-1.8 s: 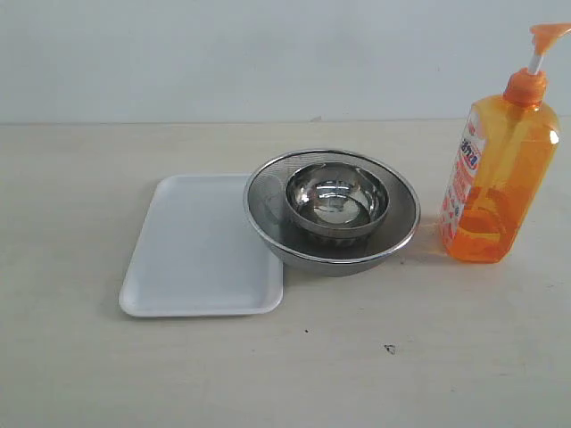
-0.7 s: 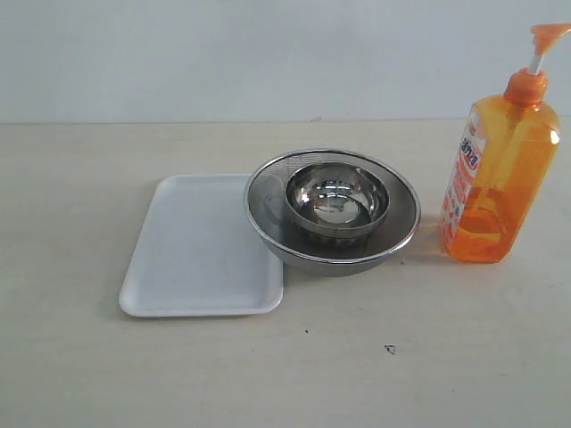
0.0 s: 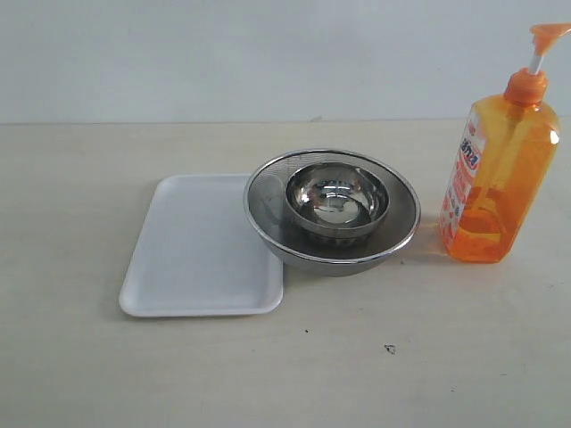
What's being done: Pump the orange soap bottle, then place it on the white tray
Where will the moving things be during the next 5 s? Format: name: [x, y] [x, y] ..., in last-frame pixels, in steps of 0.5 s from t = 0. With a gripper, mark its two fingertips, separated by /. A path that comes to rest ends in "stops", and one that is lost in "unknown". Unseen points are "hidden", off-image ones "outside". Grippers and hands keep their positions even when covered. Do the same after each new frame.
robot's right gripper: outside outside [542, 275]/[542, 275] [504, 242]/[504, 242] [454, 220]/[529, 205] [455, 202]/[551, 192] [474, 168]/outside [438, 169]/[529, 164] [443, 151]/[534, 144] [458, 157]/[517, 152] [460, 157]/[519, 152]

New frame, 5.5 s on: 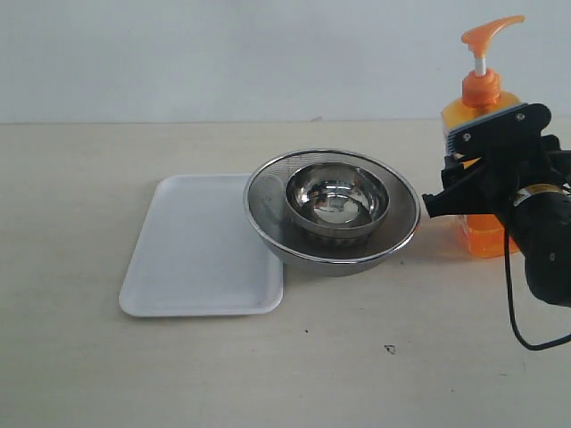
orange soap pump bottle: [485, 161] [485, 161] [485, 161] [485, 161] [479, 161] [469, 160] [460, 160] stops
robot's left gripper: outside outside outside outside outside outside outside outside [401, 30]/[404, 33] [425, 13]/[428, 16] [447, 32]/[450, 35]
robot's right gripper: [452, 163]/[508, 143] [451, 163]/[508, 143] [451, 164]/[508, 144] [451, 164]/[508, 144] [451, 164]/[508, 144] [431, 165]/[483, 140] [429, 175]/[476, 142] [427, 178]/[472, 143] stops

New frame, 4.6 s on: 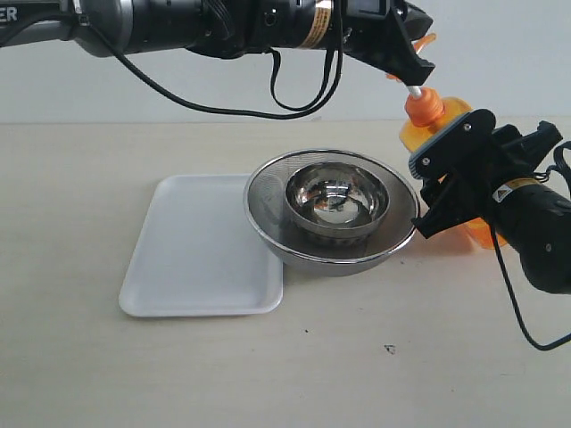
robot's left gripper: [425, 20]/[428, 23] [454, 36]/[456, 38] [469, 18]/[472, 20] [449, 56]/[452, 59] [428, 63]/[432, 65] [426, 44]/[429, 47] [409, 68]/[412, 71] [404, 78]/[407, 80] [389, 93]/[392, 96] [379, 90]/[382, 92] [403, 84]/[406, 87]

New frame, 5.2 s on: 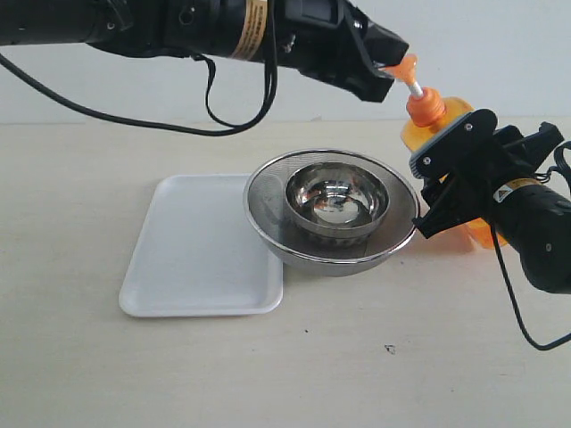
robot's left gripper: [400, 45]/[403, 48] [387, 11]/[390, 14] [415, 37]/[418, 39] [415, 34]/[418, 37] [412, 44]/[415, 47] [414, 46]/[417, 48] [417, 52]/[420, 54] [418, 52]/[421, 54] [417, 54]/[421, 56] [416, 56]/[419, 59] [412, 32]/[415, 35]

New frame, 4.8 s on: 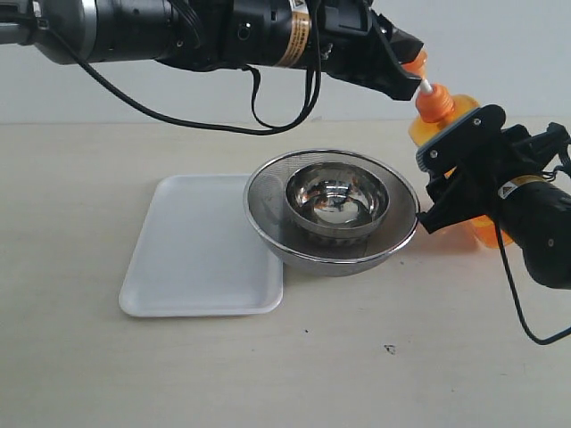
orange soap pump bottle: [463, 160] [452, 159] [452, 159] [453, 159] [455, 158] [457, 158] [458, 160] [458, 160] [454, 159] [461, 153] [447, 118]
robot's left gripper: [416, 52]/[419, 54] outside [406, 11]/[409, 14] [409, 47]/[412, 49] [410, 51]/[413, 54] [413, 57]/[416, 59] [407, 67]/[411, 69] [407, 67]/[411, 69] outside outside outside
robot's right gripper: [429, 175]/[475, 142] [421, 176]/[467, 143] [421, 176]/[467, 143] [421, 176]/[467, 143] [421, 176]/[467, 143] [423, 176]/[468, 143] [424, 176]/[469, 143] [424, 176]/[469, 143] [421, 176]/[466, 143] [429, 171]/[476, 138] [445, 118]/[501, 82]

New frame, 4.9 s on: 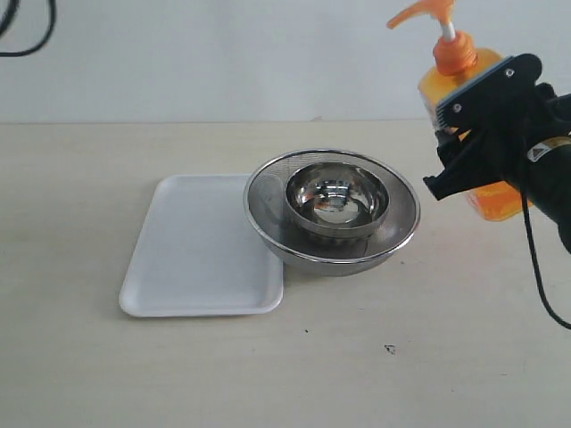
orange soap pump bottle: [476, 120] [331, 109] [186, 98] [175, 145] [177, 173] stops
robot's left gripper: outside outside outside outside outside outside outside outside outside outside outside/[1, 129]
robot's right gripper: [441, 131]/[495, 96] [375, 26]/outside [120, 48]/[180, 20] [144, 138]/[196, 116] [146, 166]/[196, 144] [136, 154]/[202, 126] [117, 142]/[188, 114] [113, 124]/[185, 92] [170, 118]/[236, 95] [209, 155]/[261, 106] [244, 131]/[247, 129]

